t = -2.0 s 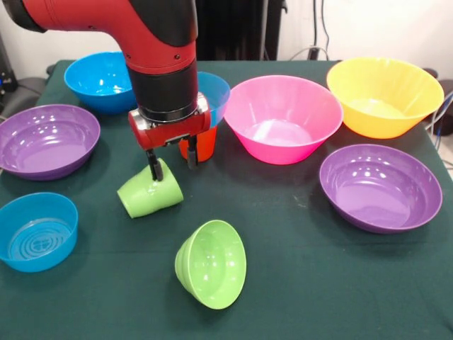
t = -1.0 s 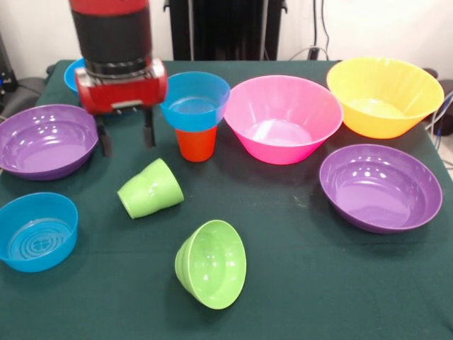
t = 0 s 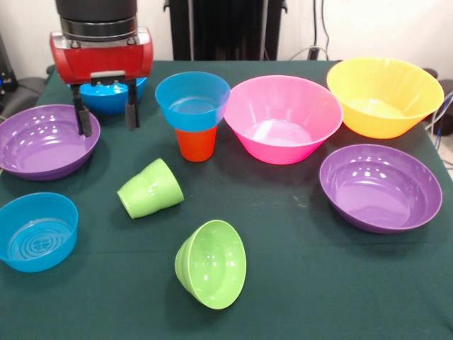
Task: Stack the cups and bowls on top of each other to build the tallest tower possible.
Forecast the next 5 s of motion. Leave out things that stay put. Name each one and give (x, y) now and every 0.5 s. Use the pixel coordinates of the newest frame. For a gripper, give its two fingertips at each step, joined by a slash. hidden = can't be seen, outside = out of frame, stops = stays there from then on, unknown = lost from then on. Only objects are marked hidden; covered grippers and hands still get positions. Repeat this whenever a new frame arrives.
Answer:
gripper: (131, 128)/(97, 132) (173, 129)/(141, 134) (196, 122)/(164, 123) (161, 119)/(127, 114) (113, 130)/(79, 122) (102, 132)/(69, 123) (116, 152)/(84, 142) (129, 168)/(98, 159) (132, 171)/(102, 161) (136, 169)/(103, 159) (135, 167)/(101, 156)

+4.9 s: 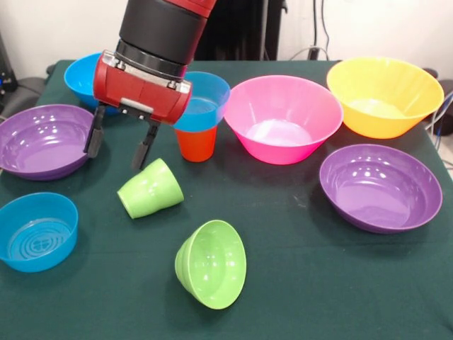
green cup: (151, 190) (151, 190) (151, 190) (151, 190) (151, 190) (150, 190) (143, 195) (140, 197) (136, 196) (132, 196) (129, 196)
gripper: (134, 167)/(100, 156) (152, 174)/(119, 165) (171, 177)/(139, 169) (190, 176)/(160, 169) (198, 174)/(170, 168) (203, 176)/(176, 171) (199, 183)/(172, 178) (195, 181)/(169, 176) (194, 174)/(168, 169) (190, 164)/(162, 158) (179, 163)/(151, 156)

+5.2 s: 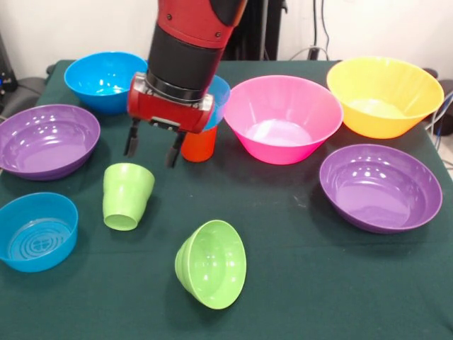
gripper: (168, 165)/(139, 158) (133, 167)/(103, 159) (108, 165)/(79, 157) (120, 173)/(91, 166) (154, 171)/(126, 168) (166, 158)/(139, 156) (165, 156)/(137, 154) (154, 156)/(127, 154) (154, 157)/(126, 156) (153, 131)/(125, 129) (120, 97)/(92, 93)

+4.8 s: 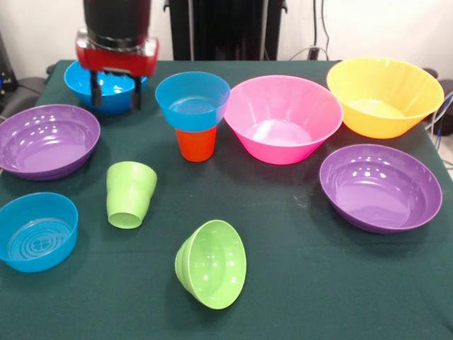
gripper: (133, 110)/(106, 107) (111, 87)/(83, 83) (119, 84)/(92, 81) (132, 76)/(107, 74) (134, 79)/(111, 77) (148, 82)/(125, 81) (158, 76)/(136, 75) (153, 74)/(131, 73) (150, 73)/(129, 71) (157, 75)/(137, 74) (158, 76)/(140, 75)

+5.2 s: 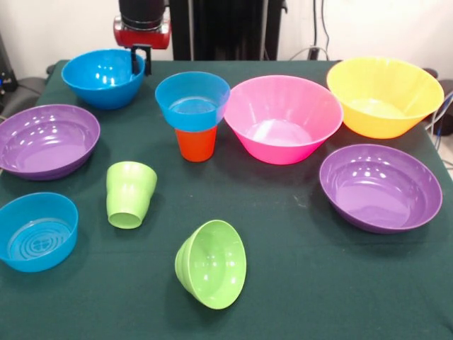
glossy blue bowl: (104, 79) (98, 77) (95, 65) (97, 48) (96, 48) (99, 47) (104, 43) (106, 40) (115, 38) (128, 37) (139, 32)
gripper: (145, 74)/(141, 74) (139, 72)/(138, 72) (133, 58)/(133, 58) (138, 42)/(138, 42) (139, 44)/(139, 44) (144, 48)/(144, 48) (153, 41)/(153, 41) (156, 37)/(156, 37) (169, 37)/(169, 37) (184, 38)/(184, 38) (193, 34)/(193, 34)

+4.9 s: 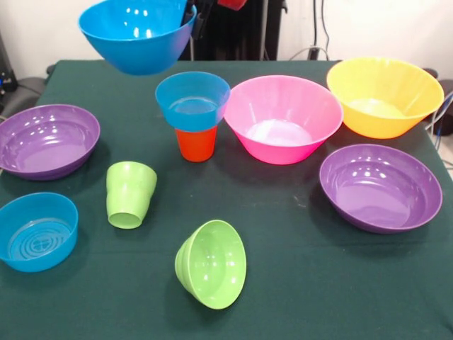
glossy blue bowl: (138, 33) (142, 28) (147, 37) (156, 51) (168, 60) (175, 63) (176, 66) (177, 72) (180, 73) (184, 74) (192, 75)
gripper: (192, 35)/(192, 35) (196, 32)/(196, 32) (200, 42)/(200, 42) (207, 58)/(207, 58) (218, 66)/(218, 66) (223, 69)/(223, 69) (224, 72)/(224, 72) (224, 77)/(224, 77) (227, 82)/(227, 82) (231, 84)/(231, 84) (240, 85)/(240, 85)

